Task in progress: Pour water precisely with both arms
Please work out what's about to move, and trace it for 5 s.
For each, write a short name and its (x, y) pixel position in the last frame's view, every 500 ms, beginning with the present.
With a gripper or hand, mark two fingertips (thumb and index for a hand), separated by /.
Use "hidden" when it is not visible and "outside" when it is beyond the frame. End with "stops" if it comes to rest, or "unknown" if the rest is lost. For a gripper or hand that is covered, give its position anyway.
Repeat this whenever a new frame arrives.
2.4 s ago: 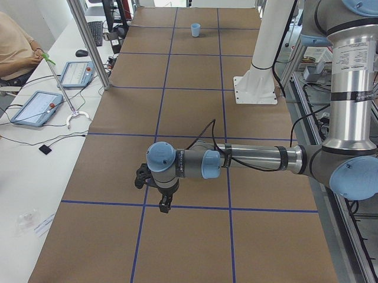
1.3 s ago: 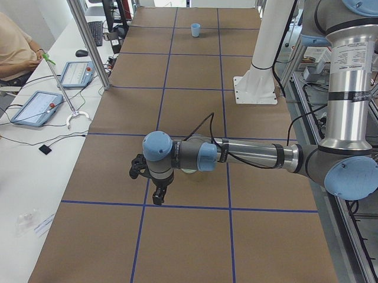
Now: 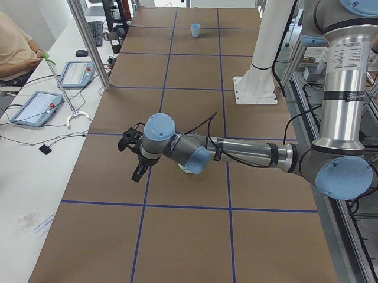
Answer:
pale green bowl: (188, 165) (188, 165) (188, 165) (188, 165) (188, 165) (187, 160) (182, 141) (176, 121) (177, 104) (180, 88) (181, 85)
robot's left gripper: (137, 178)/(148, 160) (156, 180)/(163, 162) (174, 180)/(177, 163) (180, 176)/(183, 160) (183, 176)/(185, 163) (185, 171)/(186, 166) (186, 157)/(186, 157) (176, 129)/(176, 128) (177, 105)/(177, 105) (180, 92)/(180, 92) (180, 90)/(180, 90)

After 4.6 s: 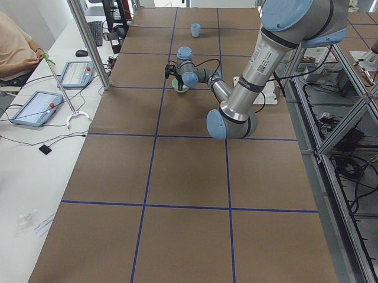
robot's left gripper: (180, 91)/(180, 90) (179, 91)/(179, 88) (172, 91)/(175, 80) (157, 112)/(164, 101) (136, 147)/(149, 135) (125, 173)/(140, 158) stops
robot's right gripper: (183, 5)/outside (183, 5)/outside (182, 5)/outside (182, 10)/(183, 5) (186, 21)/(189, 15) (190, 26)/(195, 19) (194, 29)/(200, 23) (195, 32)/(202, 26) stops

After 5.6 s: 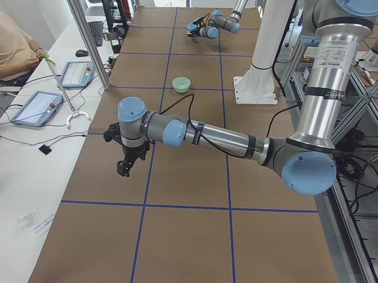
light blue cup: (193, 29) (191, 28) (189, 27) (184, 26) (180, 32) (176, 38) (176, 47) (179, 53) (184, 60) (188, 66) (189, 68)
robot's left gripper: (127, 175)/(142, 161) (128, 176)/(142, 161) (129, 178)/(143, 163) (137, 187)/(149, 170) (142, 191)/(148, 171) (147, 191)/(152, 171) (149, 192)/(154, 172) (152, 194)/(157, 173) (156, 197)/(160, 177) (159, 202)/(162, 180) (162, 204)/(164, 183)
robot's right gripper: (188, 35)/(196, 30) (188, 32)/(195, 28) (186, 30)/(192, 26) (181, 30)/(186, 26) (176, 36)/(179, 31) (173, 44)/(174, 39) (174, 53)/(172, 48) (181, 61)/(177, 57) (189, 70)/(183, 65) (191, 75)/(185, 70) (192, 75)/(186, 70)

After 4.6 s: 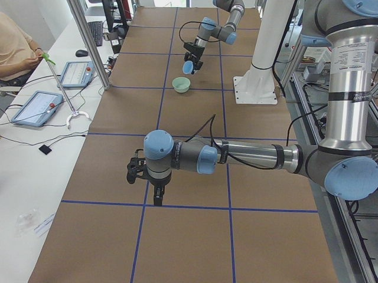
light blue cup: (189, 68) (189, 68) (189, 68) (188, 68) (188, 68) (189, 68) (189, 68) (187, 67) (186, 66) (182, 62) (178, 55)
robot's left gripper: (159, 202)/(162, 181) (162, 205)/(165, 183) (164, 206)/(166, 184) stops
robot's right gripper: (192, 75)/(185, 70) (192, 76)/(186, 70) (192, 76)/(186, 70) (192, 75)/(186, 69) (192, 75)/(186, 69) (193, 75)/(187, 69) (193, 75)/(187, 69) (192, 76)/(186, 70) (188, 74)/(185, 70) (180, 68)/(178, 64) (172, 60)/(173, 57)

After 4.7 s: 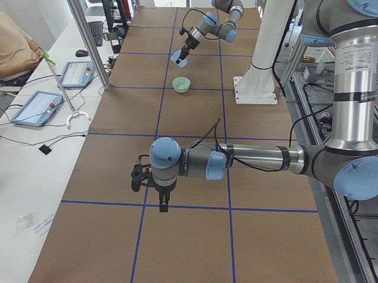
light blue cup: (179, 59) (178, 51) (177, 44) (177, 40) (179, 39) stops
robot's right gripper: (176, 64)/(176, 61) (170, 55)/(171, 52) (170, 47)/(172, 44) (174, 42)/(177, 38) (176, 42)/(178, 38) (176, 41)/(179, 35) (174, 37)/(178, 31) (171, 32)/(175, 26) (168, 31)/(172, 25) (165, 34)/(168, 27) (166, 29)/(167, 23)

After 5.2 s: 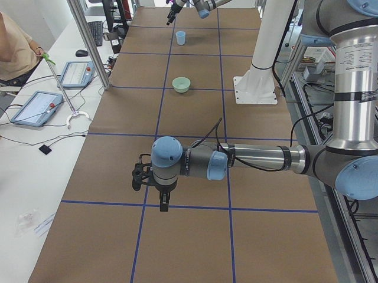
hand on the left: outside outside (27, 37)/(30, 38) (30, 42)/(33, 43) (34, 48)/(37, 50) (38, 55)/(41, 56) stops
robot's left gripper: (164, 207)/(166, 184) (165, 208)/(167, 185) (165, 209)/(167, 187) (165, 209)/(167, 187) (167, 211)/(168, 189) (169, 212)/(171, 190) (168, 209)/(170, 187) (153, 186)/(159, 165) (138, 153)/(147, 135) (148, 124)/(154, 108) (165, 109)/(168, 95)
robot's right gripper: (168, 27)/(168, 21) (173, 19)/(172, 13) (177, 12)/(175, 7) (180, 7)/(179, 3) (183, 7)/(182, 2) stops

